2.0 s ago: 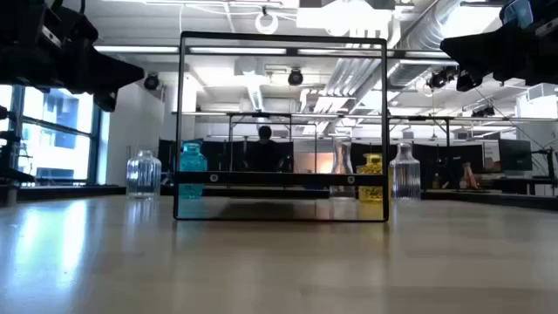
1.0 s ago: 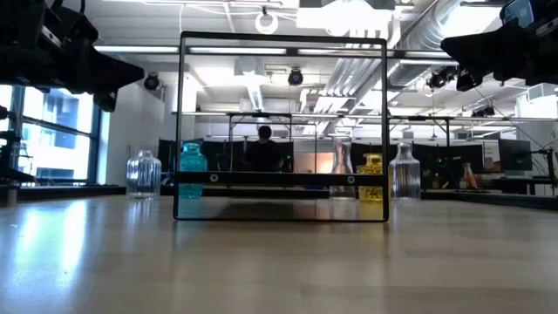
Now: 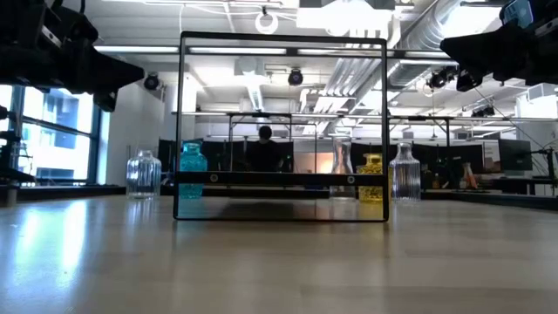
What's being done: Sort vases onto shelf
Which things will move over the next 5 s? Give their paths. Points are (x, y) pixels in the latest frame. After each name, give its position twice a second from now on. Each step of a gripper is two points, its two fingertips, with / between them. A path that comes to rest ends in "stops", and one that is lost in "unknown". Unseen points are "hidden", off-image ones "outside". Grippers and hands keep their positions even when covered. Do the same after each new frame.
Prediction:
robot's right gripper: (442, 46)/(442, 46) (442, 46)/(442, 46) (442, 46)/(442, 46) (442, 40)/(442, 40) outside (386, 1)/(386, 1) (377, 53)/(377, 53) (387, 94)/(389, 93) (385, 92)/(387, 89) (396, 104)/(401, 102) (394, 134)/(400, 132)

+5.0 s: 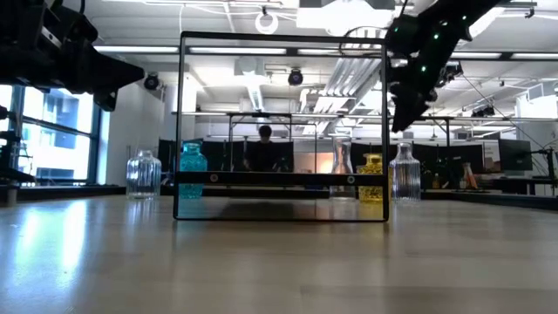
tall clear ribbed glass vase: (405, 173) (405, 173) (405, 173) (404, 173) (403, 173) (403, 174) (403, 174) (403, 174) (403, 174) (403, 174) (397, 148)
robot's right gripper: (394, 134)/(400, 132) (394, 142)/(401, 139) (395, 142)/(404, 140) (401, 143)/(413, 142) (395, 142)/(408, 143) (391, 133)/(404, 134) (392, 143)/(404, 143) (392, 151)/(405, 150) (397, 150)/(402, 150) (398, 150)/(403, 149) (400, 131)/(404, 131)

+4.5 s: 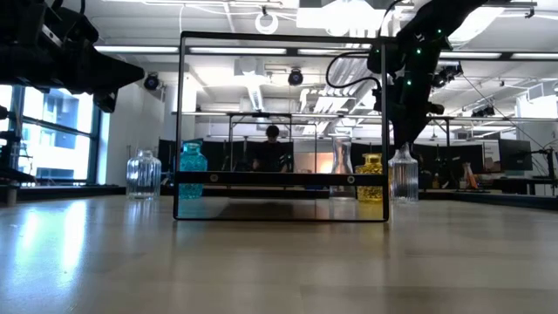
tall clear ribbed glass vase: (403, 174) (397, 148) (391, 123) (381, 110) (354, 118) (331, 127) (323, 132) (310, 139) (306, 145) stops
robot's right gripper: (398, 150)/(403, 149) (400, 131)/(404, 131) (390, 98)/(394, 98) (383, 81)/(387, 81) (352, 85)/(356, 87) (333, 101)/(336, 102) (325, 101)/(329, 103) (308, 107)/(311, 108) (309, 118)/(312, 118) (306, 117)/(309, 118) (306, 122)/(309, 123)

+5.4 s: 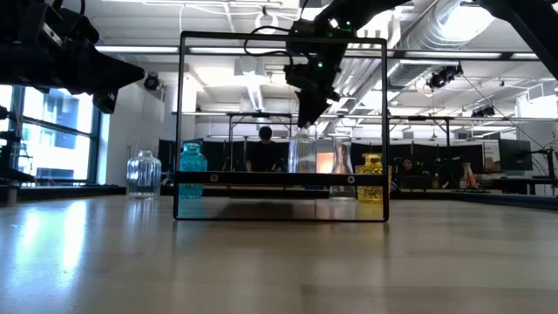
robot's right gripper: (301, 128)/(305, 129) (304, 129)/(308, 130) (303, 129)/(306, 129) (302, 129)/(307, 130) (296, 127)/(302, 127) (294, 121)/(300, 122) (306, 100)/(312, 99) (333, 103)/(339, 103) (335, 106)/(341, 106) (342, 112)/(348, 113) (332, 127)/(338, 128)

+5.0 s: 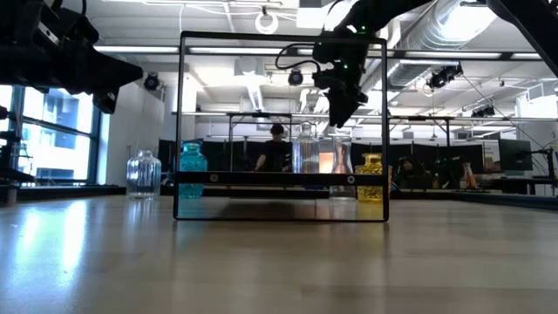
robot's left gripper: (142, 75)/(142, 75) (142, 75)/(142, 75) (142, 75)/(142, 75) (142, 75)/(142, 75) (142, 75)/(142, 75) (146, 76)/(146, 76) (153, 84)/(153, 84) stops
robot's right gripper: (332, 127)/(338, 128) (361, 101)/(367, 103) (397, 39)/(405, 41) (415, 73)/(422, 77) (400, 80)/(407, 81) (390, 72)/(397, 71) (380, 76)/(390, 82) (366, 111)/(377, 119) (373, 131)/(384, 136) (370, 128)/(384, 135) (365, 139)/(381, 146)

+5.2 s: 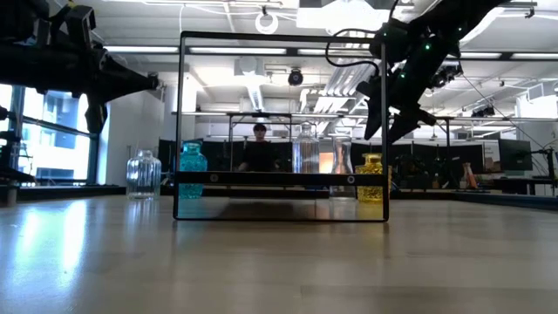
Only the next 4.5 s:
yellow textured glass vase: (373, 178) (372, 178) (365, 178) (365, 178) (365, 178) (365, 178) (364, 174) (361, 158) (359, 157) (342, 149)
robot's right gripper: (365, 141)/(381, 147) (364, 152)/(380, 157) (356, 152)/(372, 157) (356, 151)/(371, 156) (353, 159)/(369, 163) (355, 159)/(366, 162) (358, 158)/(368, 161) (353, 137)/(362, 140) (349, 135)/(359, 139) (332, 125)/(342, 130)

